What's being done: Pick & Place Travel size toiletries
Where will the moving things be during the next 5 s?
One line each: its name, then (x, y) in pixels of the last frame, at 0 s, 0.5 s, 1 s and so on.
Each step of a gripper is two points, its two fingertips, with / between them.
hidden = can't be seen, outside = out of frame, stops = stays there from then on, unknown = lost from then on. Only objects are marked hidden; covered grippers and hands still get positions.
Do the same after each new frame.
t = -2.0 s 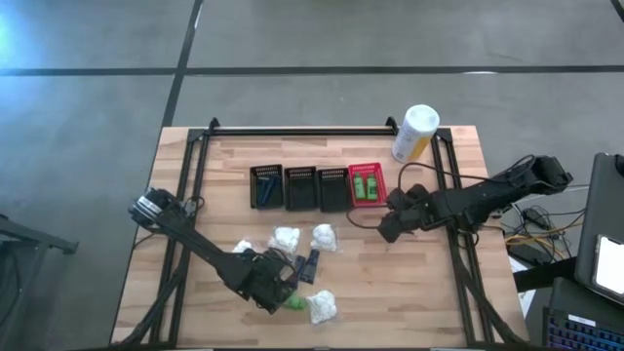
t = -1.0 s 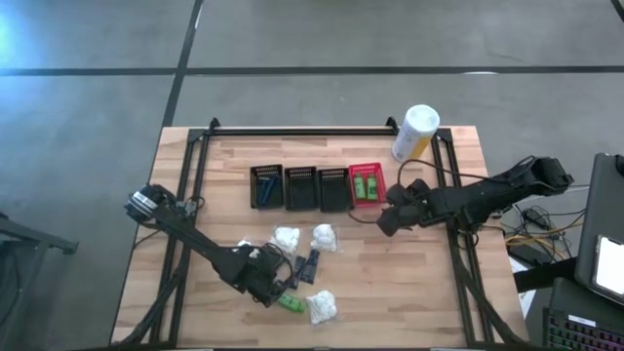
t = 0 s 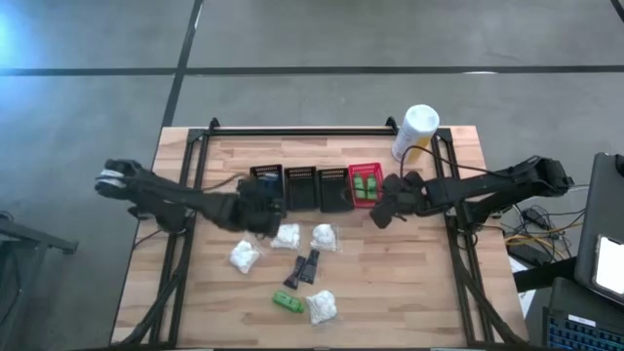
blue razor: (276, 203) (271, 189) (271, 189) hidden (269, 187) stops
robot's left gripper: (269, 195)/(270, 195) (271, 191)/(272, 191) (268, 192)/(273, 192) (286, 185)/(292, 187) (289, 214)/(294, 218) (288, 221)/(293, 224) (284, 237)/(289, 241) (263, 250)/(269, 254) (281, 255)/(289, 260) (295, 263)/(303, 273) (299, 264)/(309, 272)

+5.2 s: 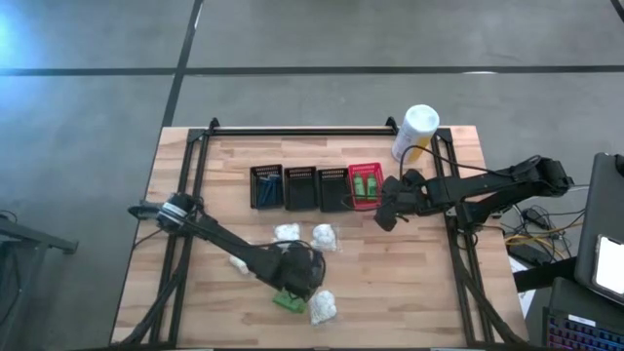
robot's left gripper: (298, 264)/(308, 272) (307, 259)/(308, 260) (313, 205)/(314, 205) (305, 180)/(307, 181) (304, 181)/(311, 182) (305, 186)/(312, 189) (304, 237)/(311, 242) (286, 253)/(292, 261) (273, 278)/(270, 288) (281, 287)/(275, 305) (284, 289)/(277, 310)
robot's right gripper: (378, 206)/(391, 187) (378, 206)/(392, 188) (379, 206)/(393, 188) (383, 206)/(397, 189) (383, 206)/(398, 189) (383, 211)/(396, 194) (378, 224)/(388, 205) (365, 232)/(378, 218) (363, 244)/(380, 236) stops

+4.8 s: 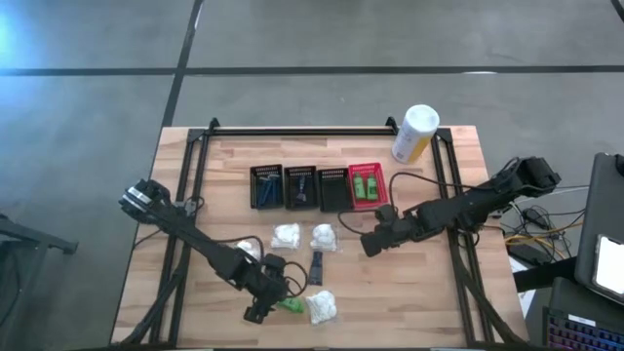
small green bottle: (289, 302) (295, 289) (302, 275) (312, 246) (322, 222) (326, 211) (327, 208) (327, 209) (327, 210) (336, 207) (358, 195)
robot's left gripper: (284, 288)/(276, 310) (284, 290)/(280, 305) (286, 279)/(285, 290) (300, 234)/(302, 244) (311, 209)/(314, 219) (318, 204)/(320, 215) (319, 200)/(321, 211) (319, 201)/(321, 211) (319, 202)/(321, 213) (314, 203)/(317, 218) (287, 216)/(289, 231)
robot's right gripper: (364, 245)/(381, 238) (364, 246)/(381, 237) (361, 251)/(376, 242) (343, 237)/(355, 231) (337, 226)/(347, 221) (332, 216)/(342, 214) (328, 214)/(338, 212) (330, 212)/(336, 211) (332, 211)/(335, 211) (336, 209)/(340, 209) (359, 200)/(364, 199)

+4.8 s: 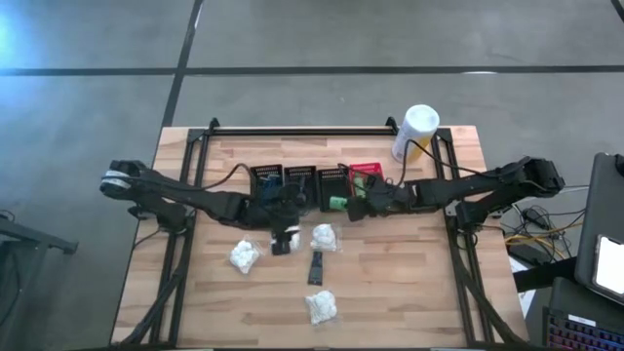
small green bottle: (345, 204) (369, 184) (364, 181) (367, 181) stops
robot's left gripper: (297, 213)/(299, 228) (274, 216)/(278, 229) (277, 217)/(282, 228) (277, 216)/(283, 225) (276, 213)/(283, 223) stops
robot's right gripper: (345, 206)/(349, 205) (372, 196)/(378, 194) (369, 185)/(372, 180) (372, 191)/(373, 186) (371, 189)/(372, 184) (368, 185)/(368, 177) (373, 183)/(375, 174) (371, 190)/(367, 173) (379, 194)/(374, 176) (375, 186)/(373, 179) (365, 183)/(368, 177)

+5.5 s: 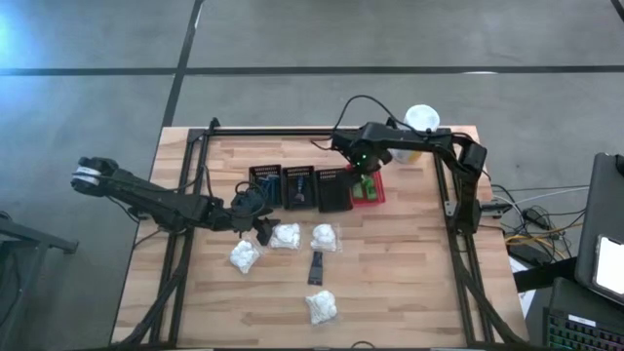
wide dark tube: (316, 268) (316, 268) (316, 268) (316, 268) (316, 268) (316, 268) (315, 269) (314, 270) (319, 270) (319, 255) (314, 231)
robot's left gripper: (273, 210)/(280, 219) (273, 211)/(280, 220) (273, 217)/(280, 225) (295, 230)/(303, 239) (310, 249)/(322, 255) (312, 257)/(325, 261) (312, 249)/(325, 254) (315, 250)/(322, 253) (323, 253)/(331, 256) (327, 247)/(334, 249) (311, 208)/(319, 210)
robot's right gripper: (358, 181)/(365, 177) (359, 185)/(367, 179) (364, 186)/(375, 177) (390, 201)/(404, 195) (402, 204)/(414, 195) (403, 203)/(415, 190) stops

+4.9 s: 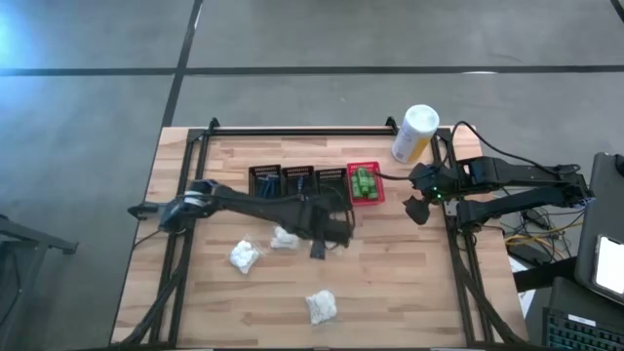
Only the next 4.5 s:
wide dark tube: (319, 243) (296, 183) (296, 185) (291, 189) hidden (290, 191) stops
bag of cotton balls: (245, 255) (245, 255) (245, 255) (245, 255) (245, 255) (245, 255) (245, 255) (245, 255) hidden (266, 254)
robot's left gripper: (318, 220)/(326, 222) (295, 166)/(303, 168) (297, 167)/(304, 169) (290, 172)/(300, 174) (304, 177)/(314, 183) (261, 231)/(272, 238) (248, 252)/(260, 256) (240, 257)/(253, 260) (232, 249)/(243, 252) (257, 249)/(267, 253)
robot's right gripper: (404, 204)/(412, 189) (399, 204)/(410, 190) (395, 205)/(409, 191) (391, 204)/(404, 192) (390, 205)/(405, 191) (389, 206)/(403, 191) (383, 212)/(396, 198) (378, 228)/(388, 212) (373, 238)/(383, 224) (360, 239)/(372, 233)

